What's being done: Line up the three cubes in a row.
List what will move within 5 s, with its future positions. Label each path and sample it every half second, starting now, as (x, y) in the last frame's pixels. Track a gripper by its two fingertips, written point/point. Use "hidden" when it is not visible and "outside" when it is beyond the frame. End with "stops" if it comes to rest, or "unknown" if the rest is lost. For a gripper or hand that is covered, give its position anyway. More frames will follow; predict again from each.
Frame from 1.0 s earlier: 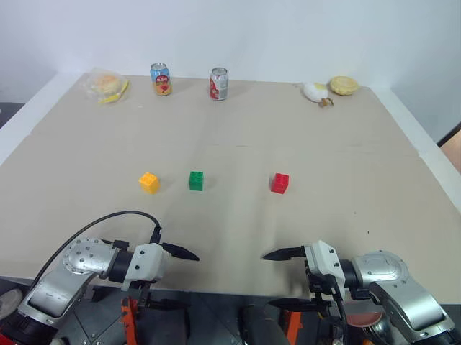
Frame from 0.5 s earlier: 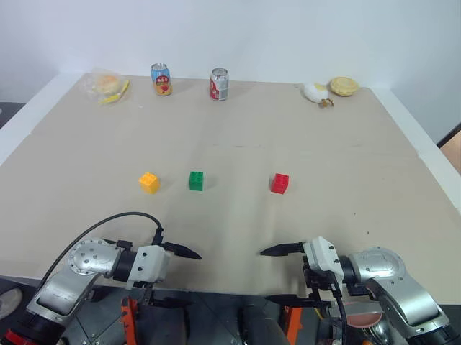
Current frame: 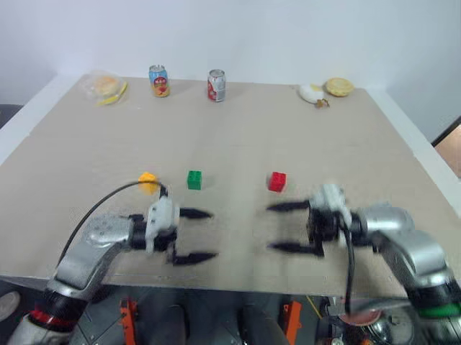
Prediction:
red cube: (279, 183) (279, 183) (277, 185) (275, 189) (269, 225) (272, 229) stops
green cube: (196, 180) hidden hidden (196, 180) (196, 180) (196, 180) (196, 180) (197, 180) (198, 180) (200, 180) (209, 211)
left gripper: (213, 215)/(218, 254) (234, 158)/(254, 185) (230, 166)/(248, 194) (223, 179)/(238, 209) (216, 203)/(222, 239) (220, 202)/(228, 237) (181, 156)/(211, 161) (179, 161)/(205, 164) (185, 168)/(206, 169) (190, 175)/(208, 175) (220, 204)/(225, 218)
right gripper: (266, 208)/(267, 246) (280, 163)/(274, 186) (277, 173)/(270, 193) (272, 179)/(267, 197) (262, 216)/(263, 234) (260, 215)/(263, 247) (262, 152)/(255, 182) (263, 151)/(253, 178) (262, 150)/(252, 178) (261, 149)/(251, 177) (267, 184)/(265, 220)

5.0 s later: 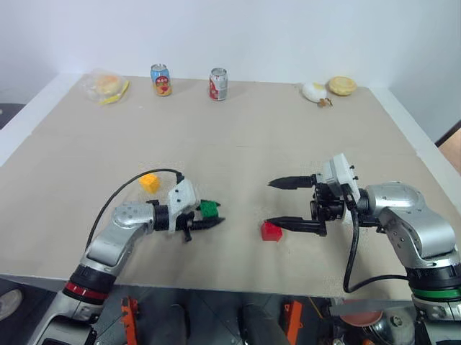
green cube: (209, 211) (223, 228) stops
yellow cube: (149, 183) (149, 183) (149, 183) (149, 183) (149, 183) (149, 183) (149, 182) (155, 184) (165, 200) (173, 229) (174, 227)
left gripper: (220, 204)/(225, 218) (237, 224)/(237, 241) (238, 226)/(238, 241) (230, 199)/(236, 226) (193, 160)/(211, 183) (138, 159)/(162, 172) (145, 173)/(167, 187) (152, 176)/(173, 187) (167, 194)/(180, 206) (188, 226)/(187, 241) (189, 224)/(189, 239)
right gripper: (267, 184)/(265, 220) (270, 192)/(268, 230) (271, 194)/(269, 232) (270, 181)/(265, 219) (258, 162)/(250, 198) (236, 152)/(227, 187) (236, 149)/(226, 184) (237, 156)/(229, 192) (241, 175)/(235, 213) (244, 196)/(241, 236) (245, 196)/(242, 236)

